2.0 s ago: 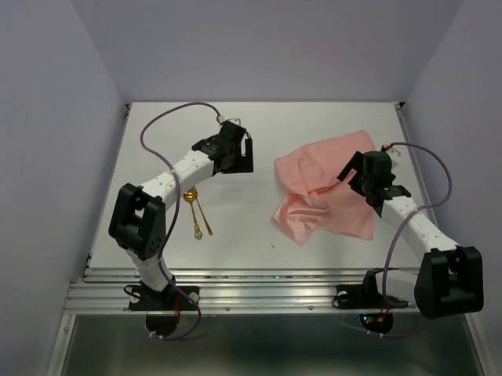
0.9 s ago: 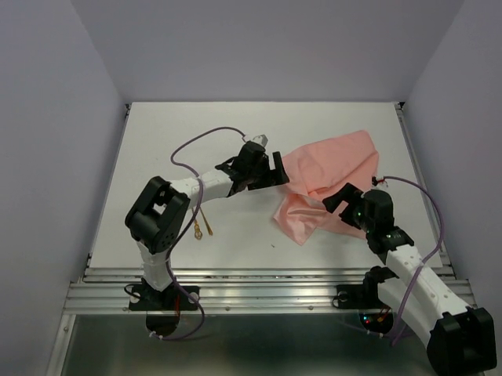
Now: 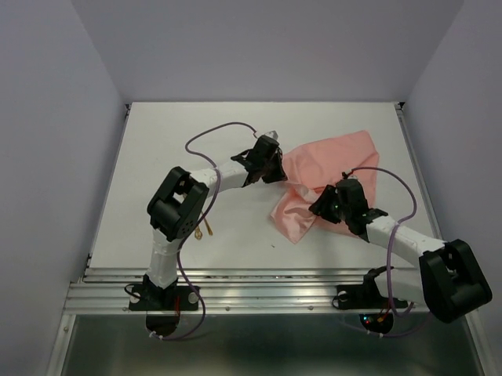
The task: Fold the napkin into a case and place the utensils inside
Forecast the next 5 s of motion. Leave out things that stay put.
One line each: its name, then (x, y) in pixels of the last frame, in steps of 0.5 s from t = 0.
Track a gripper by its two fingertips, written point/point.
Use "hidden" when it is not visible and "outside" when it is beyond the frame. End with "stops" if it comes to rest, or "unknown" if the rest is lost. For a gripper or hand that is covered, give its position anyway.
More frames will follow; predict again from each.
pink cloth napkin: (329, 186) (328, 181) (293, 133) (258, 161) (260, 164) (266, 166) (278, 171) (290, 175) stops
robot's left gripper: (286, 178)/(286, 178) (277, 160)/(277, 160) (248, 83)/(248, 83) (223, 195)/(230, 192) (223, 161)/(235, 157) (237, 181)/(248, 179) (264, 187)/(277, 186) (241, 188)/(255, 186) (211, 221)/(220, 218) (214, 215)/(218, 213) (216, 213)/(216, 213)
robot's right gripper: (311, 207)/(318, 210) (320, 184)/(320, 184) (316, 88)/(316, 88) (325, 178)/(344, 184) (306, 181)/(328, 189) (290, 181)/(309, 191) (323, 195)/(342, 208) (336, 184)/(359, 196) (332, 188)/(355, 200) (334, 188)/(356, 199) (337, 192)/(359, 204)

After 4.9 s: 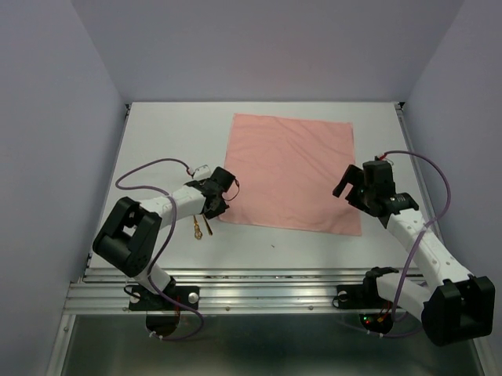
robot's left gripper: (217, 212)/(217, 212) (207, 215)/(219, 210) (211, 220)/(220, 217) (218, 213)/(218, 213) (220, 205)/(220, 205) (222, 204)/(222, 204) (224, 205)/(224, 205) stops
robot's right gripper: (336, 190)/(359, 202) (338, 192)/(360, 205) (336, 196)/(359, 208) (331, 201)/(353, 214) (339, 208)/(360, 225) (348, 223)/(364, 239) (353, 226)/(358, 232) (347, 218)/(358, 231) (350, 219)/(363, 234) (352, 227)/(363, 239) (354, 229)/(358, 233)

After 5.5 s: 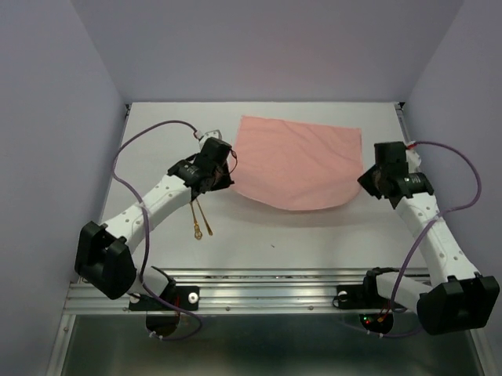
pink cloth napkin: (298, 163) (304, 126) (307, 135) (295, 186) (279, 207) (289, 190) (295, 175) (296, 184) (294, 193) (294, 195) (294, 198)
robot's left gripper: (226, 182)/(226, 182) (201, 97)/(201, 97) (171, 83)/(171, 83) (188, 110)/(188, 110) (213, 139)/(213, 139) (228, 127)/(228, 127) (239, 106)/(239, 106) (235, 146)/(235, 146) (227, 179)/(227, 179) (227, 190)/(227, 190) (227, 179)/(227, 179)
robot's right gripper: (365, 182)/(365, 182) (414, 94)/(414, 94) (454, 84)/(454, 84) (417, 116)/(417, 116) (356, 148)/(356, 148) (361, 138)/(361, 138) (366, 122)/(366, 122) (363, 167)/(363, 167) (360, 202)/(360, 202) (357, 211)/(357, 211) (363, 204)/(363, 204)

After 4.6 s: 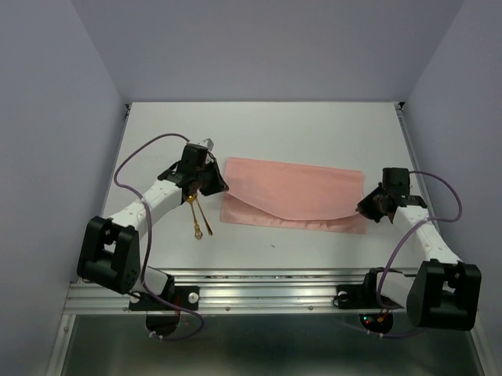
robot's left gripper: (227, 188)/(227, 188) (228, 191)/(228, 191) (230, 202)/(230, 202) (231, 188)/(231, 188) (230, 209)/(230, 209) (219, 196)/(240, 190) (248, 178)/(254, 176) (242, 177)/(248, 176) (233, 179)/(239, 176) (233, 179)/(240, 176) (261, 170)/(270, 168)
robot's right gripper: (359, 209)/(359, 209) (362, 211)/(362, 211) (361, 220)/(361, 220) (365, 211)/(365, 211) (367, 216)/(367, 216) (366, 199)/(379, 215) (362, 199)/(362, 200) (359, 225)/(360, 226) (365, 217)/(366, 219) (361, 224)/(362, 225) (341, 183)/(342, 184)

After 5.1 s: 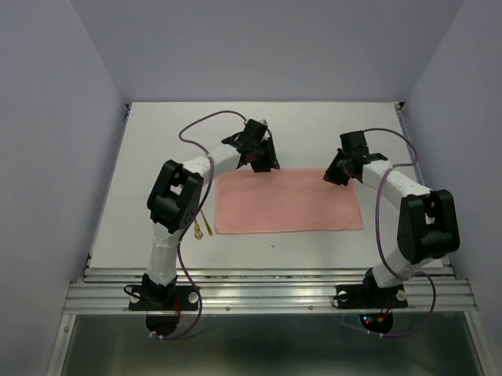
robot's left gripper: (271, 170)/(279, 167) (282, 170)/(289, 167) (291, 165)/(298, 163) (290, 171)/(297, 169) (290, 171)/(297, 169) (290, 171)/(297, 169) (291, 172)/(298, 170) (287, 170)/(295, 168) (251, 180)/(259, 177) (230, 190)/(239, 187) (227, 191)/(235, 188)
robot's right gripper: (327, 178)/(328, 178) (351, 185)/(355, 187) (349, 185)/(364, 195) (350, 187)/(365, 197) (348, 192)/(361, 201) (350, 195)/(358, 200) (354, 197)/(354, 197) (355, 198)/(355, 198) (357, 195)/(357, 195) (354, 190)/(354, 190) (354, 192)/(366, 197)

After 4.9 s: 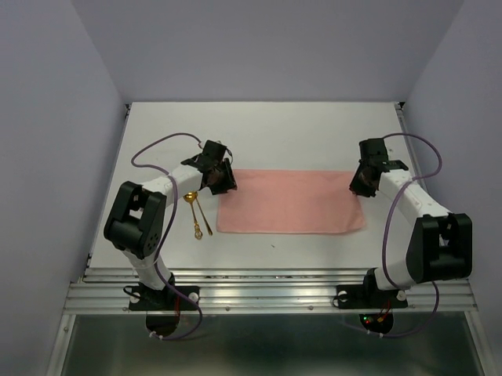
pink cloth napkin: (289, 202) (290, 202) (290, 202) (293, 201) (296, 201) (297, 201) (299, 201) (294, 202) (284, 201) (277, 201) (276, 201)
robot's left gripper: (227, 191)/(236, 188) (224, 192)/(233, 189) (220, 185)/(229, 182) (216, 200)/(225, 198) (224, 199)/(233, 196) (225, 198)/(233, 195) (226, 197)/(235, 195) (236, 197)/(245, 195) (238, 197)/(247, 195) (240, 197)/(249, 195) (246, 198)/(254, 195)
robot's right gripper: (355, 191)/(360, 193) (354, 199)/(368, 205) (349, 200)/(362, 206) (354, 199)/(358, 201) (356, 199)/(367, 205) (359, 198)/(372, 206) (366, 203)/(368, 204) (363, 199)/(363, 199) (322, 182)/(322, 182) (278, 188)/(278, 188) (262, 188)/(262, 188)

